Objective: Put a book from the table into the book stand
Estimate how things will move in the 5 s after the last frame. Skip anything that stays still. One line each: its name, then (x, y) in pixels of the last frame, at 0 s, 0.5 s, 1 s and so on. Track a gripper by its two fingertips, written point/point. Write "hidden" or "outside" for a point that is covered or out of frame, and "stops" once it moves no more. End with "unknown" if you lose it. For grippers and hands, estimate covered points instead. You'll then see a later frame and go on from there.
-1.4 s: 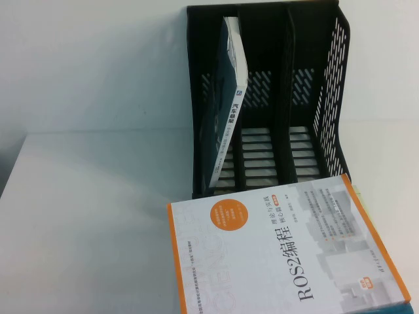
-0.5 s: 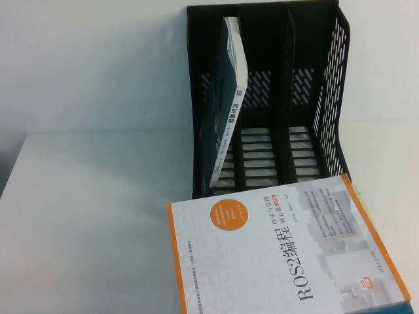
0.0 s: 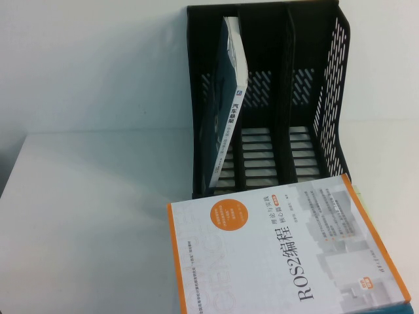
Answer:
white and orange ROS2 book: (278, 254) (278, 254) (278, 254) (278, 254) (278, 254) (278, 254) (278, 254) (278, 254) (278, 254) (257, 256) (245, 259)
robot's left gripper: outside outside outside outside outside outside (5, 195)/(5, 195) (77, 225)/(77, 225) (75, 221)/(75, 221) (74, 241)/(86, 229) (105, 274)/(126, 250)
robot's right gripper: outside outside outside outside outside outside outside outside (384, 233)/(384, 233) (351, 237)/(351, 237) (344, 246)/(344, 246)

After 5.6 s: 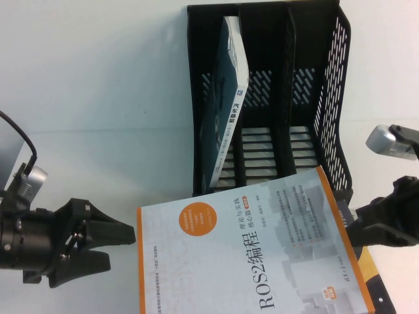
white and orange ROS2 book: (245, 255) (242, 254) (245, 252) (243, 258) (241, 259) (240, 260) (211, 264) (211, 264) (202, 264) (187, 256) (144, 212)
robot's left gripper: (113, 259)/(132, 235) (111, 243)/(131, 220) (111, 244)/(131, 221) (113, 247)/(132, 223) (112, 246)/(132, 223) (104, 243)/(126, 222) (86, 257)/(113, 237) (107, 281)/(130, 259) (116, 272)/(136, 250) (121, 268)/(128, 262) (74, 197)/(80, 192)
robot's right gripper: (342, 240)/(342, 240) (326, 248)/(326, 248) (341, 247)/(341, 247) (370, 187)/(370, 187) (347, 228)/(347, 228) (336, 242)/(336, 242) (313, 249)/(313, 249) (313, 253)/(313, 253) (298, 262)/(298, 262) (317, 255)/(317, 255) (389, 228)/(389, 228)

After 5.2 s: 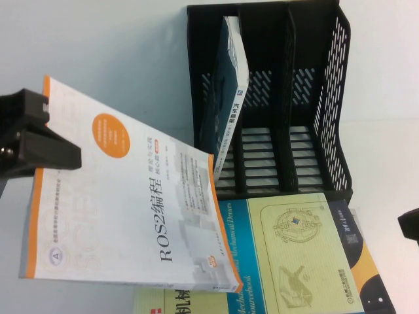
white and orange ROS2 book: (126, 195) (199, 133) (229, 107) (234, 76) (221, 60) (231, 91) (236, 102) (273, 103) (280, 103) stops
dark blue book with white spine: (225, 101) (225, 101) (223, 103) (219, 105) (217, 106) (215, 106) (216, 105) (222, 103) stops
robot's left gripper: (74, 161)/(82, 157) (181, 85)/(192, 83) (240, 50)/(249, 50) outside outside (221, 39)/(230, 39) (223, 41)/(234, 41) (213, 21)/(216, 21) outside (145, 179)/(145, 179) (134, 212)/(134, 212)
robot's right gripper: (399, 229)/(399, 229) (403, 237)/(403, 237) (418, 252)/(418, 252) (415, 232)/(415, 232) (407, 233)/(407, 233) (410, 239)/(410, 239) (411, 241)/(411, 241) outside outside outside outside

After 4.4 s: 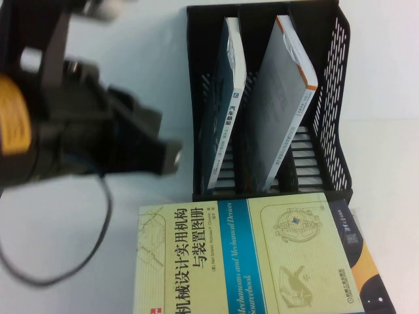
robot's left gripper: (156, 140)/(156, 140) (134, 209)/(134, 209) (78, 217)/(78, 217) outside outside stops

